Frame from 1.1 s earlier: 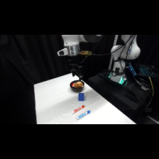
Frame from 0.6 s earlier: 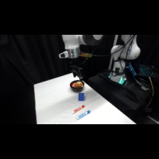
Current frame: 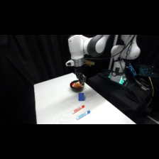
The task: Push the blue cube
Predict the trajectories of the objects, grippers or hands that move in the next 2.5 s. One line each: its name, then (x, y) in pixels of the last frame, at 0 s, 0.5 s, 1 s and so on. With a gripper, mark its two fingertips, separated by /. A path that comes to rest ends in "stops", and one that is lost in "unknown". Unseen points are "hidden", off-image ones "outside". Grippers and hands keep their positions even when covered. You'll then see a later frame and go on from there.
black robot gripper: (81, 83)/(82, 84) (81, 87)/(81, 88) (80, 92)/(81, 93) (80, 93)/(81, 94) (79, 90)/(80, 90) (80, 84)/(80, 85)

